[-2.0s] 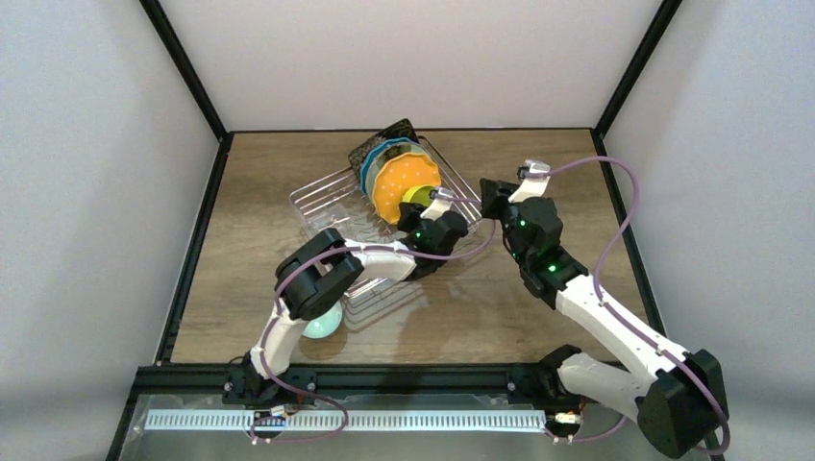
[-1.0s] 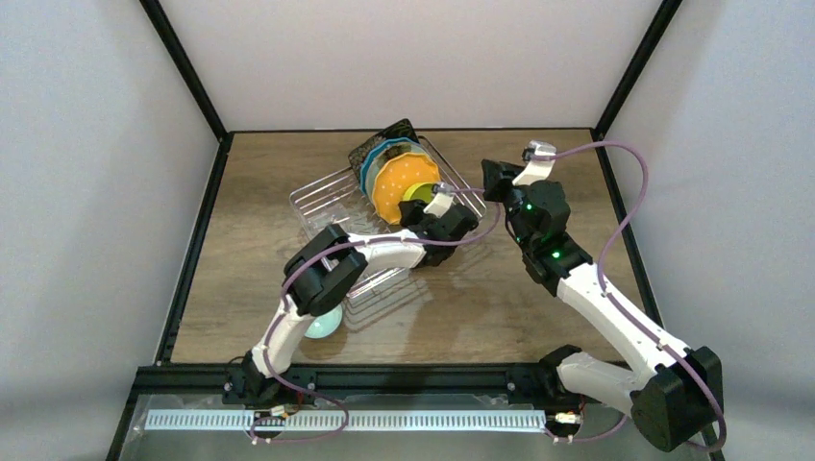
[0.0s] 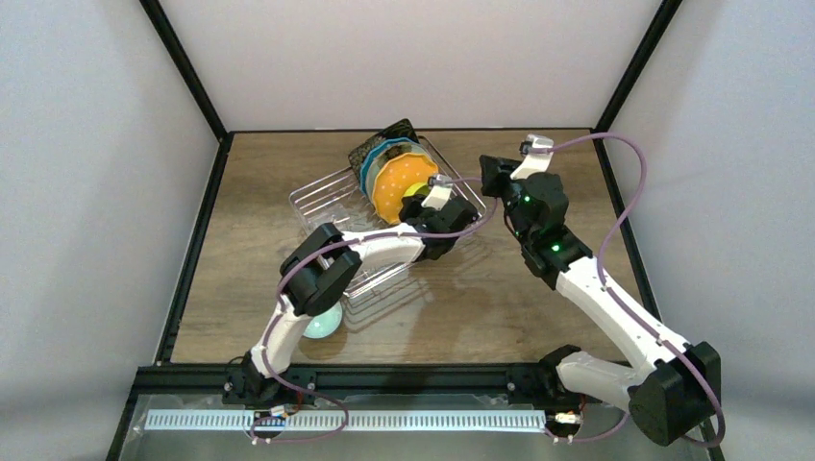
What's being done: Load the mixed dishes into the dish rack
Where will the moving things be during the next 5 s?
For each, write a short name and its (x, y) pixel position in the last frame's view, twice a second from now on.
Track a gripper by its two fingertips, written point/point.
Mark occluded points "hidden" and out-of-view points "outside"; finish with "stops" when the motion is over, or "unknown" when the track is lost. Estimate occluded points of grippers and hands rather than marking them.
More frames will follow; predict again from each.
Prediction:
lime green bowl: (422, 201) hidden (438, 201) (423, 193) (425, 191) (428, 192) (430, 195) (432, 197) (426, 189) (426, 185) (425, 180)
left gripper: (404, 199)/(409, 200) (407, 198)/(412, 199) (419, 199)/(423, 202) (408, 192)/(410, 197) (406, 192)/(407, 197) (410, 195)/(409, 200) (412, 200)/(411, 205) (416, 204)/(413, 208) (415, 202)/(413, 206) (418, 203)/(415, 207) (426, 200)/(418, 207)
right gripper: (481, 159)/(484, 188) (486, 157)/(487, 187) (487, 155)/(488, 186) (489, 156)/(489, 186) (474, 161)/(476, 186) (455, 173)/(456, 196) (447, 181)/(448, 202) (443, 184)/(446, 201) (436, 185)/(440, 192) (435, 183)/(439, 188) (432, 178)/(436, 183)

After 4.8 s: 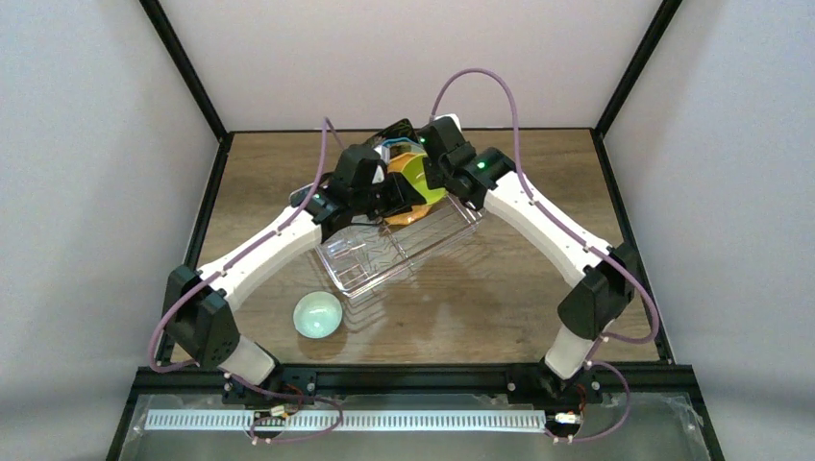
lime green bowl: (425, 180) (424, 181) (422, 186) (422, 186) (422, 186) (427, 193) (438, 209) (437, 213) (425, 195) (415, 180) (413, 173)
left gripper: (425, 200)/(422, 204) (427, 200)/(414, 211) (423, 205)/(413, 216) (414, 201)/(406, 210) (414, 201)/(409, 208) (419, 208)/(415, 213) (429, 225)/(426, 229) (430, 231)/(426, 236) (423, 217)/(420, 223) (415, 205)/(415, 211) (412, 197)/(412, 203)
right gripper: (433, 178)/(437, 183) (430, 178)/(434, 183) (427, 181)/(430, 186) (428, 182)/(432, 187) (428, 182)/(432, 187) (424, 177)/(436, 189) (423, 164)/(438, 182) (438, 158)/(445, 181) (453, 165)/(455, 189) (463, 178)/(464, 203) (465, 190)/(469, 217)

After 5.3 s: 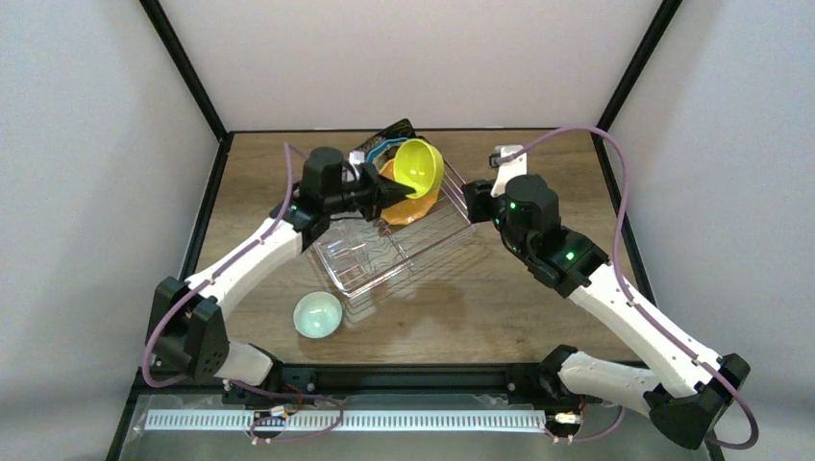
lime green bowl: (418, 168) (416, 176) (414, 184) (411, 191) (408, 197) (405, 202) (407, 205) (407, 209) stops
left gripper: (415, 190)/(410, 195) (415, 190)/(413, 195) (415, 191)/(417, 196) (411, 193)/(414, 198) (401, 198)/(401, 203) (391, 202)/(388, 208) (392, 204)/(390, 209) stops
right gripper: (463, 190)/(471, 219) (471, 189)/(475, 217) (478, 188)/(478, 214) (490, 188)/(486, 213) (509, 190)/(502, 213) (527, 192)/(518, 213) (530, 197)/(521, 222) (528, 202)/(521, 228) stops

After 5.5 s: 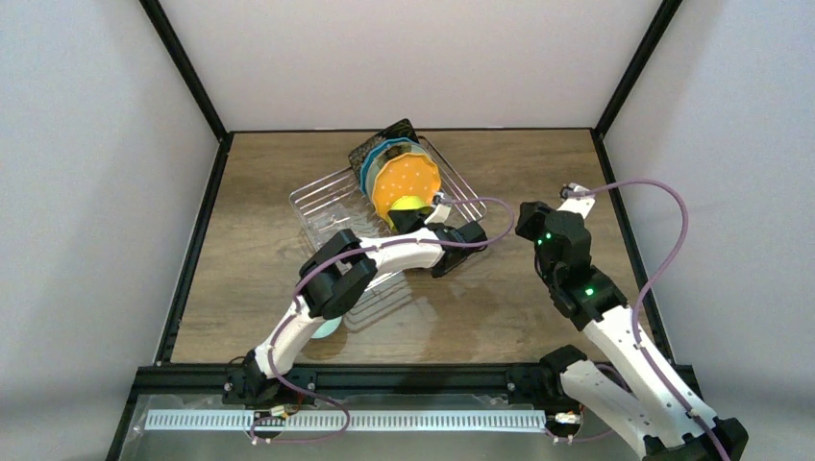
lime green bowl: (409, 214) (408, 213) (408, 213) hidden hidden hidden hidden (420, 229) stops
left gripper: (392, 210)/(390, 215) (392, 210)/(390, 215) (392, 210)/(390, 215) (391, 211)/(396, 214) (389, 213)/(406, 211) (386, 218)/(404, 220) (382, 226)/(394, 235) (369, 243)/(377, 257) (343, 276)/(350, 290) (322, 303)/(326, 317) (319, 307)/(320, 323)
right gripper: (522, 206)/(517, 233) (522, 201)/(516, 228) (521, 196)/(516, 222) (521, 193)/(516, 220) (521, 193)/(516, 218) (506, 186)/(502, 212) (480, 177)/(480, 201) (460, 174)/(462, 198) (449, 182)/(451, 205) (439, 189)/(442, 212) (437, 192)/(440, 215)

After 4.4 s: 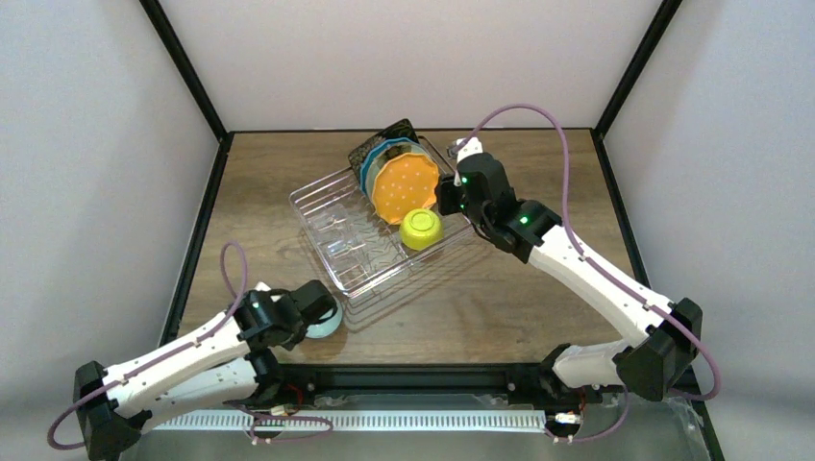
pale mint bowl: (317, 315) (317, 315) (317, 315) (317, 315) (317, 315) (320, 310) (335, 315) (353, 321) (374, 318) (408, 275) (426, 223)
left gripper: (322, 302)/(327, 316) (320, 306)/(321, 322) (317, 310)/(316, 329) (314, 314)/(310, 332) (310, 319)/(302, 333) (308, 320)/(304, 327) (322, 322)/(318, 327) (339, 325)/(334, 329) (360, 321)/(355, 325) (399, 288)/(394, 293) (422, 241)/(416, 247)
right gripper: (439, 188)/(442, 211) (438, 191)/(440, 214) (436, 194)/(439, 217) (435, 195)/(438, 219) (434, 196)/(437, 219) (434, 196)/(438, 220) (436, 195)/(440, 220) (439, 194)/(442, 219) (443, 193)/(445, 217) (455, 188)/(456, 214) (463, 184)/(463, 211)

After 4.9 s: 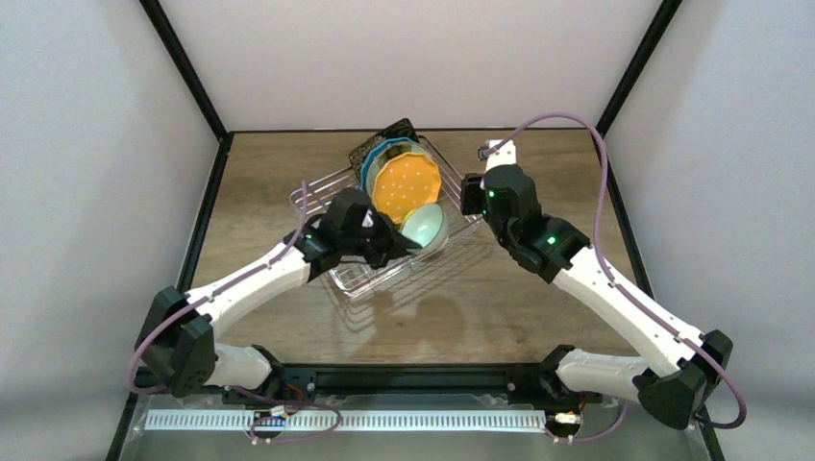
pale mint bowl: (425, 229) (429, 201) (425, 187) (417, 188) (422, 182) (423, 182) (420, 186) (417, 190) (419, 189) (429, 182) (439, 174)
left gripper: (422, 247)/(415, 253) (423, 217)/(418, 222) (414, 198)/(410, 204) (402, 193)/(400, 199) (407, 184)/(406, 190) (407, 179)/(405, 187) (399, 170)/(397, 184) (391, 161)/(388, 181) (389, 158)/(386, 181) (398, 164)/(394, 186) (407, 171)/(402, 190)
right gripper: (463, 185)/(463, 211) (462, 182)/(462, 209) (458, 181)/(459, 208) (450, 184)/(451, 208) (441, 184)/(443, 206) (438, 183)/(441, 201) (436, 188)/(439, 201) (433, 193)/(437, 201) (434, 193)/(438, 198) (440, 184)/(444, 189) (446, 176)/(450, 181)

